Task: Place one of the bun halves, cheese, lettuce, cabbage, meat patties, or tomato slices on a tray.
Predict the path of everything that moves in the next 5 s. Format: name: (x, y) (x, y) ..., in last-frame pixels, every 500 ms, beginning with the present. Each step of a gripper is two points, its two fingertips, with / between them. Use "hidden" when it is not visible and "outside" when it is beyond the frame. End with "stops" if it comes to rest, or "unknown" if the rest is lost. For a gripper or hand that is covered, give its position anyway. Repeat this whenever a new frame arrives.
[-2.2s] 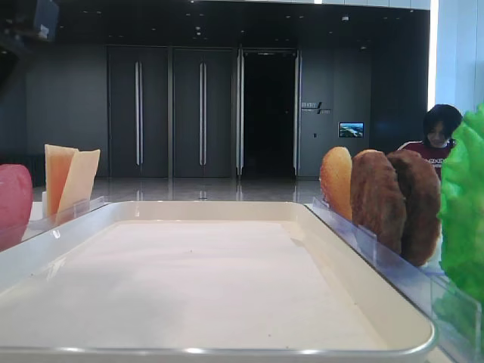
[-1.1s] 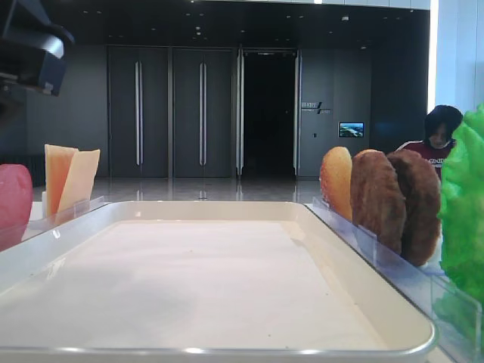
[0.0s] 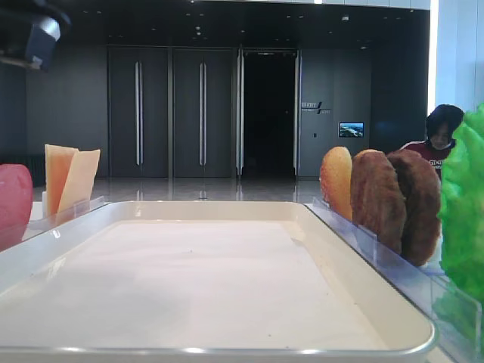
toasted bun half: hidden hidden (47, 127) (106, 144) (174, 188) (188, 232) (194, 252) (192, 256) (168, 271) (156, 301) (156, 301)
robot's left gripper: outside outside outside (95, 83)/(117, 72) (151, 166)/(172, 151) (172, 208)/(192, 195) (173, 233)/(194, 220) (168, 240)/(192, 225) (102, 255)/(170, 217) (45, 240)/(136, 197) outside

